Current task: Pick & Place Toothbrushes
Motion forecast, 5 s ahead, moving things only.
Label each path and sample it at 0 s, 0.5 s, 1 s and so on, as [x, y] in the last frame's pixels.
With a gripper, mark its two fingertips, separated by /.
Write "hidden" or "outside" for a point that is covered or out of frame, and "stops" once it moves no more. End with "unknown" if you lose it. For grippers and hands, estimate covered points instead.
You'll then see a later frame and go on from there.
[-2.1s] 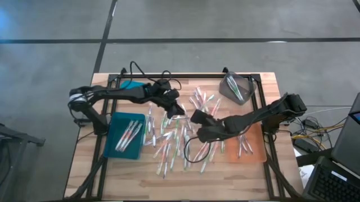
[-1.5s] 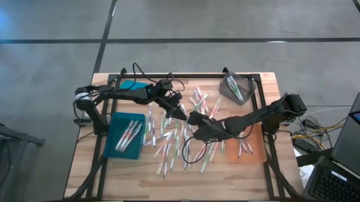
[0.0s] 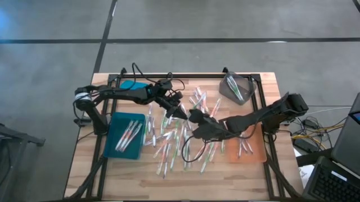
wrapped green toothbrush: [196, 106] [195, 102] [195, 98] [196, 93] stops
robot's left gripper: [187, 118]/[187, 118] [189, 112]/[189, 113] [190, 108]/[190, 108] [192, 101]/[192, 102] [194, 98]/[194, 99] [195, 98]/[195, 99] [196, 96]/[196, 97] [198, 94]/[197, 95] [197, 95]/[197, 96] [198, 95]/[197, 97] [198, 91]/[198, 99]
robot's right gripper: [193, 111]/[190, 110] [208, 111]/[207, 109] [223, 114]/[224, 113] [223, 119]/[225, 116] [212, 117]/[215, 113] [205, 106]/[208, 100] [203, 99]/[206, 93] [195, 95]/[197, 91] stops

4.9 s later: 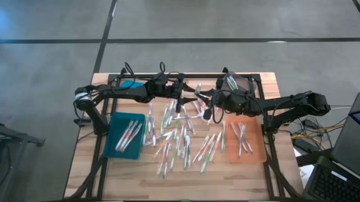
wrapped green toothbrush: [197, 93] [199, 93] [210, 87] [222, 79] [229, 74] [233, 76] [235, 78] [235, 80] [235, 84] [235, 86] [235, 87]
robot's right gripper: [195, 93]/[195, 92] [196, 93]/[197, 92] [209, 85]/[210, 85] [222, 77]/[223, 76] [232, 75]/[232, 74] [237, 79]/[238, 79] [237, 84]/[238, 84] [239, 87]/[240, 87] [238, 91]/[239, 90] [238, 93]/[239, 93] [236, 91]/[240, 89]

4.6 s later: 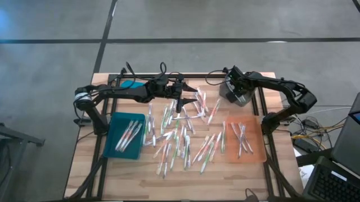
robot's left gripper: [197, 91]/[197, 100] [197, 91]/[197, 100] [197, 91]/[197, 100] [197, 91]/[197, 100] [196, 92]/[196, 100] [187, 99]/[188, 107] [186, 107]/[186, 115] [186, 110]/[186, 117] [186, 113]/[186, 121] [185, 115]/[185, 122] [186, 117]/[185, 119]
robot's right gripper: [237, 93]/[238, 92] [236, 90]/[241, 87] [233, 86]/[238, 83] [229, 83]/[232, 81] [224, 85]/[224, 85] [221, 87]/[221, 87] stops

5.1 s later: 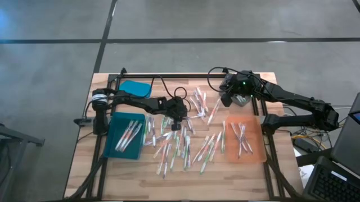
wrapped purple toothbrush: [189, 117] [189, 115] [193, 110] [197, 102] [198, 95] [198, 88] [188, 83] [175, 87] [170, 91] [168, 94] [168, 94]
robot's left gripper: [186, 117]/[186, 119] [186, 115]/[186, 116] [189, 110]/[190, 111] [195, 103]/[196, 104] [200, 99]/[200, 100] [201, 95]/[201, 96] [184, 82]/[185, 82] [171, 88]/[171, 89] [166, 95]/[167, 95] [166, 94]/[167, 97] [171, 95]/[172, 100]
robot's right gripper: [219, 88]/[220, 87] [219, 88]/[220, 87] [219, 89]/[219, 88] [214, 94]/[214, 94] [216, 96]/[216, 96] [212, 99]/[212, 98] [212, 101]/[212, 98] stops

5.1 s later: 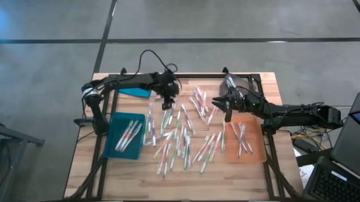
wrapped gray toothbrush: [188, 119] [188, 119] [188, 119] [188, 118] [190, 118] [191, 118] [192, 118] [197, 117] [204, 116] [210, 115] [215, 113]
robot's left gripper: [175, 98]/[175, 103] [187, 112]/[184, 117] [188, 113]/[186, 117] [186, 114]/[184, 117] [187, 115]/[186, 116] [187, 115]/[187, 115] [187, 114]/[187, 114] [194, 112]/[194, 112] [201, 109]/[201, 109] [208, 109]/[208, 109] [213, 106]/[213, 106]
robot's right gripper: [211, 102]/[212, 99] [211, 102]/[212, 98] [211, 103]/[212, 99] [211, 105]/[212, 101] [212, 105]/[212, 103] [212, 105]/[212, 104] [213, 109]/[214, 108] [214, 120]/[214, 118] [215, 124]/[215, 121] [214, 121]/[214, 118] [212, 117]/[212, 114]

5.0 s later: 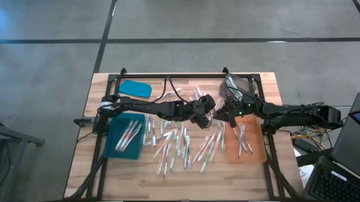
wrapped gray toothbrush: [215, 113] [215, 112] [215, 112] [215, 112] [215, 112] [215, 110] [217, 100] [220, 89] [228, 78] [233, 78] [234, 84]
robot's left gripper: [213, 106]/[213, 106] [213, 106]/[213, 106] [213, 106]/[213, 107] [215, 105]/[211, 109] [214, 103]/[211, 108] [212, 107]/[209, 113] [207, 102]/[205, 109] [204, 108]/[202, 115] [201, 109]/[200, 116] [195, 94]/[196, 100] [190, 86]/[191, 93]
robot's right gripper: [212, 117]/[212, 114] [212, 115]/[212, 114] [212, 115]/[212, 114] [212, 115]/[212, 114] [212, 115]/[212, 114] [212, 112]/[212, 112] [212, 103]/[212, 102] [213, 84]/[213, 84] [225, 75]/[225, 75] [237, 82]/[237, 81] [233, 94]/[234, 94]

